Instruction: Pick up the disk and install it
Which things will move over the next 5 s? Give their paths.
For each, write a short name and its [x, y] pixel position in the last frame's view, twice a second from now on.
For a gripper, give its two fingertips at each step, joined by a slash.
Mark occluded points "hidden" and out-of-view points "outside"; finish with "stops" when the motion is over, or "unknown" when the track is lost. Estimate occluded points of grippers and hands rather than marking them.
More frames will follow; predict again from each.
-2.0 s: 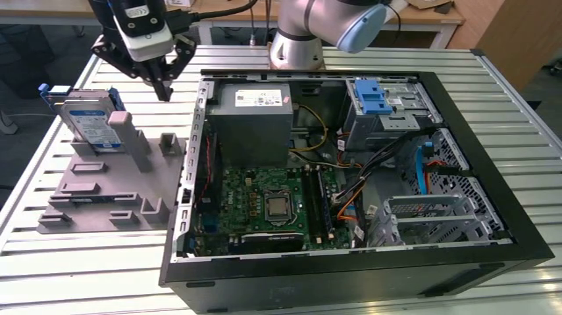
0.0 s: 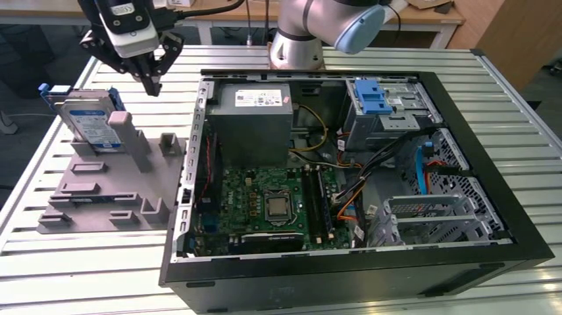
gripper: [157, 94]/[157, 94] [152, 95]/[152, 95] [145, 93]/[145, 93] [144, 93]/[143, 93] [143, 93]/[143, 93] [141, 94]/[141, 94] [140, 94]/[139, 94] stops

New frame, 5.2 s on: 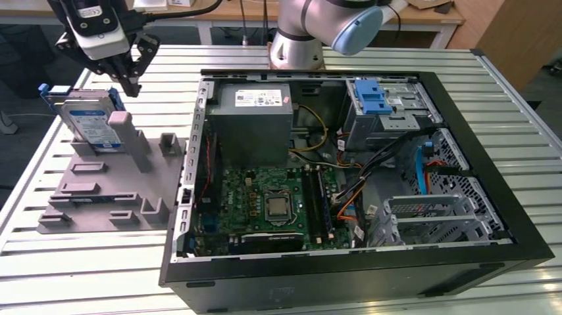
gripper: [136, 95]/[136, 95] [136, 96]/[135, 96] [135, 96]/[135, 96] [134, 97]/[134, 97] [133, 97]/[133, 97] [132, 98]/[132, 98] [132, 98]/[131, 98] [131, 98]/[130, 98] [130, 99]/[130, 99] [128, 99]/[127, 99] [121, 98]/[121, 98]

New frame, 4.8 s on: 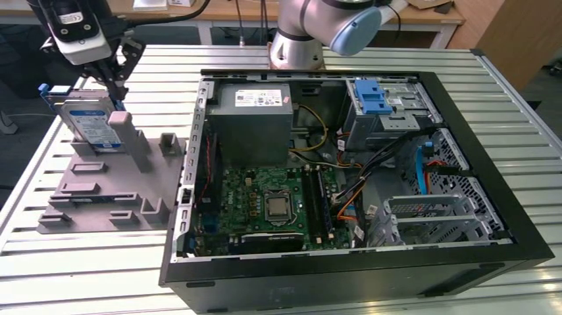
gripper: [124, 99]/[124, 99] [116, 96]/[115, 96] [111, 93]/[110, 93] [108, 93]/[108, 93] [108, 93]/[107, 93] [105, 93]/[105, 93] [103, 93]/[103, 93] [103, 93]/[102, 93] [102, 93]/[102, 93] [102, 94]/[102, 94] [95, 94]/[95, 94]

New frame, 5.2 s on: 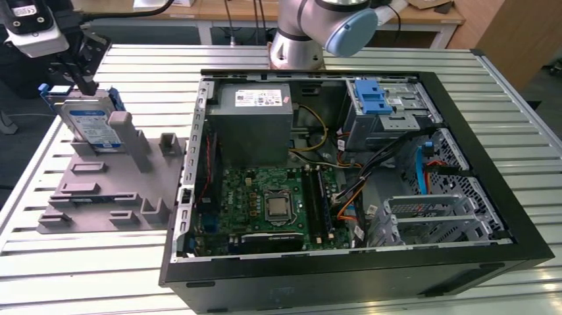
gripper: [94, 94]/[93, 94] [90, 94]/[90, 94] [86, 94]/[86, 94] [86, 94]/[85, 94] [85, 93]/[85, 93] [85, 92]/[85, 92] [83, 92]/[83, 92] [78, 92]/[77, 92] [72, 92]/[71, 92] [70, 91]/[69, 91] [66, 91]/[66, 91]

